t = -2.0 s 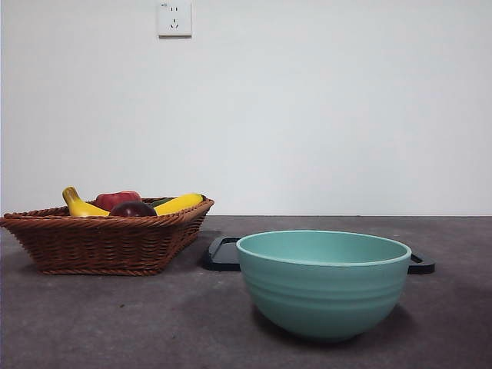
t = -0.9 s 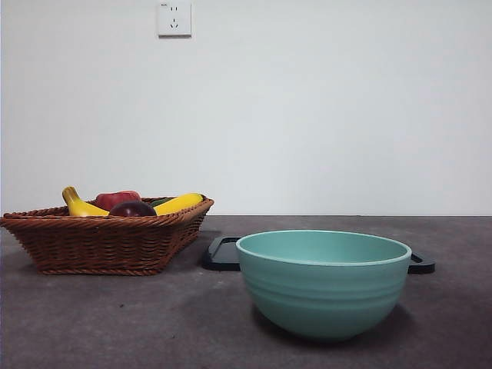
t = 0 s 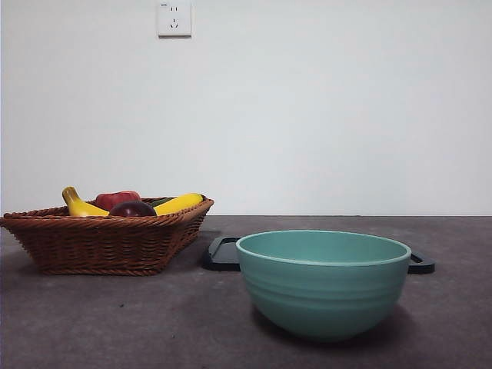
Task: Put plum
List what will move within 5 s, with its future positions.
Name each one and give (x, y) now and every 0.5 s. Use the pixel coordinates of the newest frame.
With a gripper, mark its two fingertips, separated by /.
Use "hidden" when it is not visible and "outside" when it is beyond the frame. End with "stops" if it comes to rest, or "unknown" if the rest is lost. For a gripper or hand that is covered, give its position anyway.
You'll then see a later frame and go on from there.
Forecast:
dark red plum: (132, 226) (132, 226) (132, 226) (132, 226) (132, 226) (132, 226) (132, 226) (150, 173) (209, 128) (289, 215) (319, 261)
left gripper: outside outside outside outside (38, 91)/(66, 71) (99, 171)/(152, 162) (112, 224)/(156, 220) (132, 176)/(168, 166) (185, 132)/(227, 117) (259, 219)/(312, 209) (289, 264)/(345, 258)

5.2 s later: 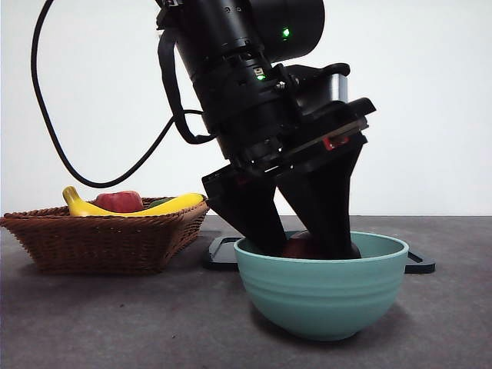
dark red plum: (318, 268) (323, 273) (323, 273) (323, 273) (323, 273) (323, 273) (323, 273) (322, 246) (314, 191) (303, 202) (306, 225)
teal bowl: (321, 283) (324, 283) (324, 283) (324, 283) (324, 283) (324, 283) (324, 283) (321, 255) (312, 196) (301, 207) (305, 230)
left gripper: (289, 271)/(346, 266) (295, 264)/(359, 259) (208, 136)/(257, 121) (97, 25)/(133, 2) (69, 58)/(96, 0) stops
right gripper: outside outside outside outside outside (404, 127)/(451, 170) (357, 236)/(390, 246) (357, 232)/(369, 233) (351, 182)/(361, 185) (336, 196)/(344, 198) (338, 217)/(348, 220)

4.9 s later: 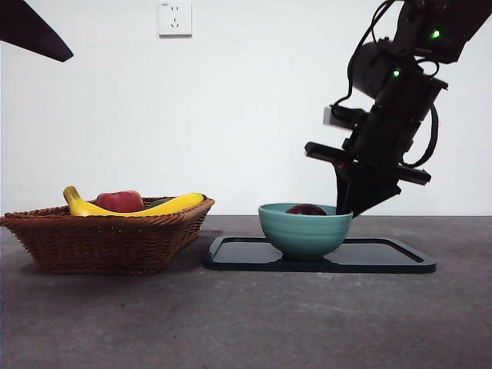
dark red plum: (306, 224) (303, 225) (303, 225) (303, 225) (303, 225) (303, 225) (303, 225) (303, 225) (303, 225) (303, 225) (288, 175)
left gripper: (69, 58)/(96, 0) (69, 58)/(96, 0) (69, 58)/(96, 0) (71, 57)/(98, 0) (72, 56)/(99, 0) (109, 54)/(143, 0) (195, 84)/(240, 44) (267, 153)/(311, 137) (277, 207)/(321, 203) (285, 223)/(324, 221) (272, 175)/(308, 170)
right gripper: (339, 218)/(347, 220) (333, 213)/(354, 217) (367, 55)/(390, 65) (434, 34)/(457, 54) (461, 50)/(482, 76) (461, 51)/(483, 76) (462, 51)/(483, 76) (464, 53)/(486, 77) (470, 56)/(490, 80) stops

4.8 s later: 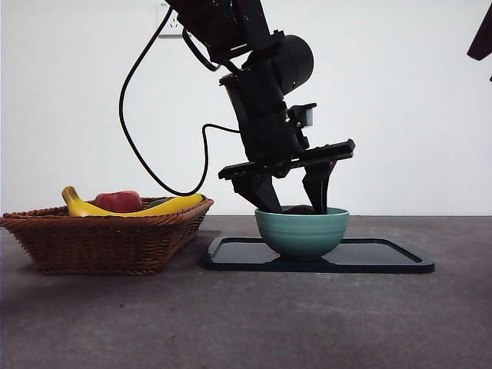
dark red plum: (303, 225) (270, 114) (213, 41) (135, 99) (109, 186) (116, 222) (117, 227) stops
left gripper: (287, 224)/(323, 222) (254, 114)/(290, 106) (197, 40)/(236, 27) (116, 95)/(160, 88) (89, 183)/(134, 181) (93, 220)/(142, 219) (95, 147)/(145, 127) (74, 56)/(120, 6) (46, 54)/(77, 0) stops
right gripper: (470, 56)/(490, 80) (470, 56)/(490, 80) (469, 56)/(490, 79) (468, 55)/(488, 78) (466, 53)/(486, 77) (464, 52)/(485, 76) (464, 53)/(485, 77) (464, 53)/(486, 77) (464, 53)/(486, 77) (404, 56)/(435, 78) (354, 141)/(384, 152)

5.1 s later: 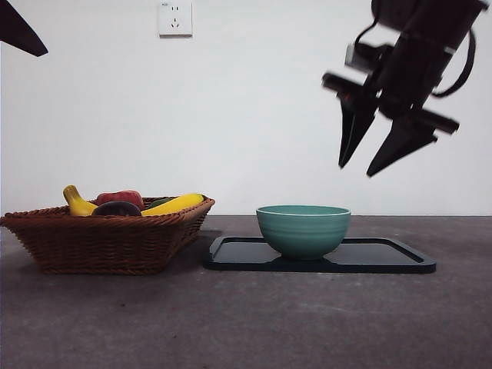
teal bowl: (303, 231) (303, 231) (305, 220) (332, 101) (351, 104) (341, 216) (328, 264) (323, 282) stops
left gripper: (44, 54)/(73, 0) (44, 54)/(73, 0) (44, 54)/(73, 0) (44, 54)/(73, 0) (44, 54)/(73, 0) (44, 54)/(73, 0) (44, 54)/(73, 0) (44, 54)/(73, 0) (44, 54)/(73, 0) (44, 53)/(73, 0) (57, 31)/(68, 15)
right gripper: (341, 167)/(369, 175) (328, 213)/(353, 220) (341, 204)/(348, 206) (378, 83)/(387, 86) (403, 80)/(416, 84) (385, 187)/(399, 189) (367, 231)/(383, 233) (351, 186)/(388, 194) (384, 9)/(417, 49) (434, 0)/(457, 38) (439, 10)/(450, 24)

